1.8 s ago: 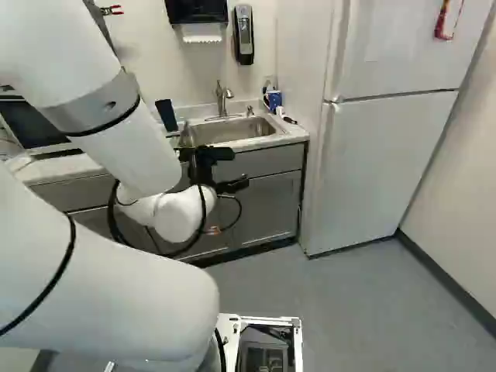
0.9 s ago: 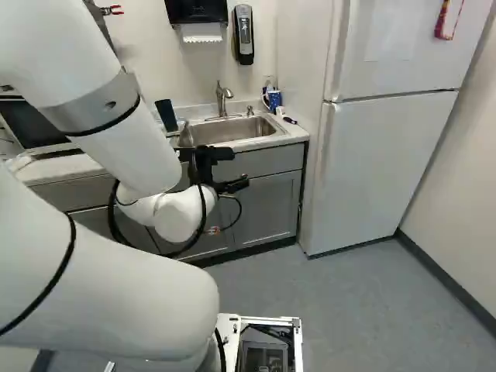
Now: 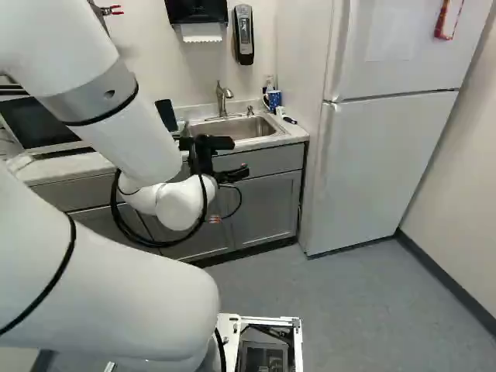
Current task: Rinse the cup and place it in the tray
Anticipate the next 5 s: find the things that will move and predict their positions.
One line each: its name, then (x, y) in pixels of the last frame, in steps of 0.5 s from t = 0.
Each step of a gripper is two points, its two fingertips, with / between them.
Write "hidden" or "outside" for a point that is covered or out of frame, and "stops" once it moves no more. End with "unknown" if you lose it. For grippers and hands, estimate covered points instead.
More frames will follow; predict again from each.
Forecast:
black robot gripper: (202, 169)/(246, 167) (201, 158)/(246, 156) (201, 146)/(245, 143) (200, 134)/(245, 132) (200, 123)/(245, 121) (199, 113)/(245, 111) (198, 106)/(245, 104) (198, 99)/(245, 98) (198, 93)/(245, 91) (197, 86)/(245, 84) (197, 79)/(245, 77)

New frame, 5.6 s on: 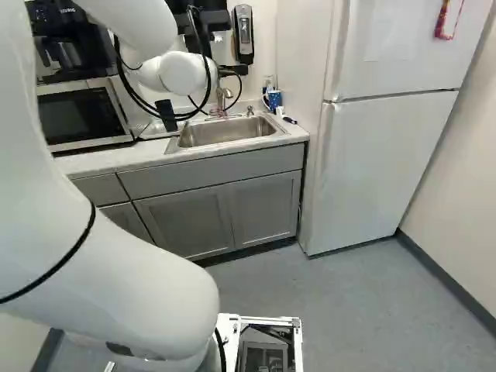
metal faucet handle: (219, 85) (219, 85) (219, 85) (219, 85) (219, 85) (222, 85) (219, 85) (220, 86) (228, 87) (232, 87) (238, 87)
black robot gripper: (197, 70)/(245, 69) (197, 61)/(245, 61) (197, 53)/(245, 53) (197, 46)/(245, 46) stops

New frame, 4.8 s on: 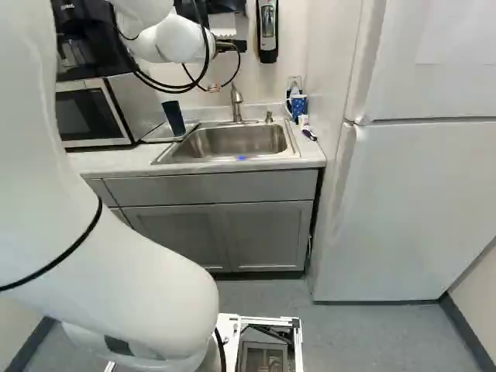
metal faucet handle: (233, 87) (244, 87) (255, 87) stops
black robot gripper: (197, 46)/(245, 46) (197, 46)/(245, 46) (197, 46)/(245, 46) (197, 46)/(245, 46) (197, 47)/(245, 46) (198, 48)/(245, 47) (200, 56)/(245, 55) (203, 67)/(246, 65) (206, 78)/(247, 75) (210, 87)/(248, 84) (214, 90)/(250, 87)

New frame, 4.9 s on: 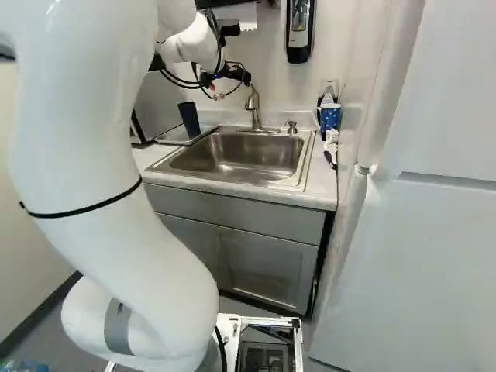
black robot gripper: (213, 90)/(250, 86) (216, 93)/(251, 89) (219, 95)/(252, 91) (221, 93)/(253, 89) (222, 90)/(254, 86) (222, 88)/(254, 84) (222, 87)/(255, 83) (222, 86)/(255, 82) (222, 87)/(255, 83) (219, 89)/(254, 86) (215, 91)/(253, 89)

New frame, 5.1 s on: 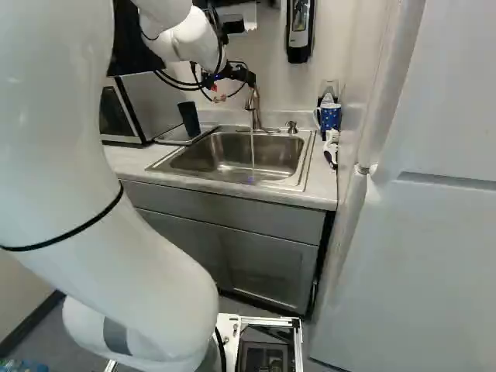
black robot gripper: (215, 91)/(253, 89) (212, 98)/(252, 95) (208, 114)/(250, 113) (206, 129)/(246, 129) (206, 129)/(246, 129) (199, 130)/(239, 130) (187, 129)/(226, 127) (175, 123)/(215, 122) (165, 116)/(205, 115) (161, 110)/(200, 108) (166, 111)/(202, 109)

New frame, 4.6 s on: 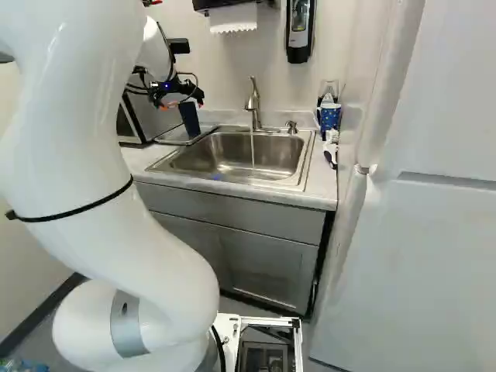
black robot gripper: (162, 109)/(201, 107) (167, 112)/(202, 109) (173, 115)/(205, 111) (176, 117)/(205, 112) (178, 118)/(207, 112) (180, 119)/(208, 113) (181, 119)/(208, 113) stops

